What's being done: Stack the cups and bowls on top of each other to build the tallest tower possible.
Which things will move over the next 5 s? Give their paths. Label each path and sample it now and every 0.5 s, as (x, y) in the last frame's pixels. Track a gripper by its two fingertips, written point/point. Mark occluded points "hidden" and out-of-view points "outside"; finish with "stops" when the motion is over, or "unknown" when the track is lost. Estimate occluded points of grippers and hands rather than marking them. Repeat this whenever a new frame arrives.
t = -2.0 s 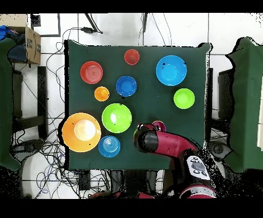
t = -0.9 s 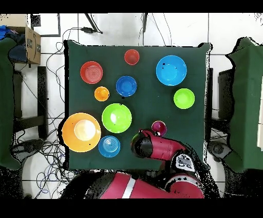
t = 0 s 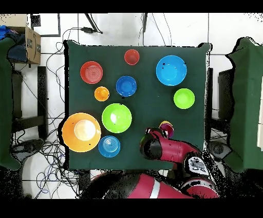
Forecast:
purple cup: (166, 130) (166, 130) (164, 128) (159, 123) (155, 117) (154, 111) (156, 106) hidden hidden (148, 98) hidden
yellow cup: (166, 128) (166, 128) (164, 126) (159, 122) (155, 116) (154, 111) (156, 106) hidden hidden hidden hidden
gripper: (159, 127)/(159, 127) (159, 127)/(159, 127) (157, 125)/(157, 125) (153, 122)/(153, 122) (147, 114)/(147, 114) (147, 110)/(147, 110) (149, 105)/(149, 105) (147, 100)/(147, 100) (141, 96)/(141, 96) (141, 96)/(141, 96) (143, 97)/(143, 97)

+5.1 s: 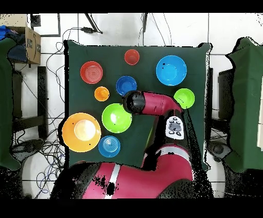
gripper: (144, 97)/(144, 97) (146, 96)/(146, 96) (146, 96)/(146, 96) (146, 95)/(146, 95) (143, 94)/(150, 94) (143, 94)/(150, 94) (143, 93)/(151, 93) (144, 93)/(153, 94) (144, 92)/(153, 93) (143, 82)/(152, 82) (142, 66)/(152, 66)

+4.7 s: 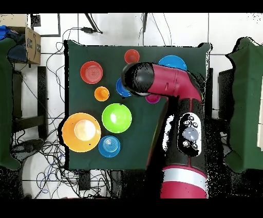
gripper: (143, 77)/(152, 78) (142, 62)/(151, 62) (139, 47)/(148, 48) (137, 41)/(145, 41) (135, 41)/(143, 42) (135, 42)/(144, 43) (136, 47)/(144, 47) (136, 48)/(144, 48) (136, 51)/(144, 51) (136, 55)/(144, 55) (136, 57)/(144, 57)

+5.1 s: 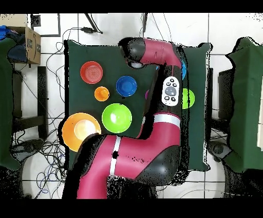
small red cup: hidden hidden hidden hidden hidden hidden (126, 57) (124, 63) (129, 75) (137, 88) (144, 98)
gripper: (136, 57)/(144, 58) (137, 57)/(145, 57) (141, 58)/(142, 58) (141, 57)/(141, 57) (140, 57)/(140, 57) (136, 56)/(136, 56) (133, 56)/(133, 56) (135, 63)/(135, 63) (141, 76)/(141, 76) (149, 91)/(149, 91) (155, 100)/(155, 100)

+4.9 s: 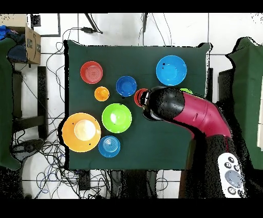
small red cup: (143, 98) (148, 98) (148, 98) (149, 99) (151, 100) (152, 98) (152, 100) (152, 100) (150, 99) (148, 97) (149, 95)
gripper: (154, 99)/(154, 99) (158, 99)/(158, 99) (157, 98)/(157, 98) (158, 100)/(158, 100) (159, 101)/(159, 101) (160, 100)/(160, 100) (159, 102)/(159, 102) (160, 100)/(160, 100) (158, 97)/(158, 97) (156, 94)/(156, 94) (157, 93)/(157, 93)

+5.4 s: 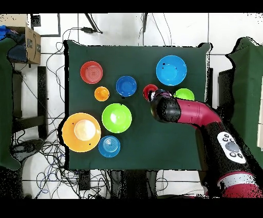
gripper: (158, 91)/(158, 91) (159, 90)/(159, 90) (159, 90)/(159, 90) (159, 91)/(159, 91) (158, 91)/(158, 91) (158, 92)/(158, 92) (156, 93)/(156, 93) (156, 93)/(156, 93) (156, 93)/(156, 93) (151, 93)/(159, 94) (150, 93)/(158, 94)

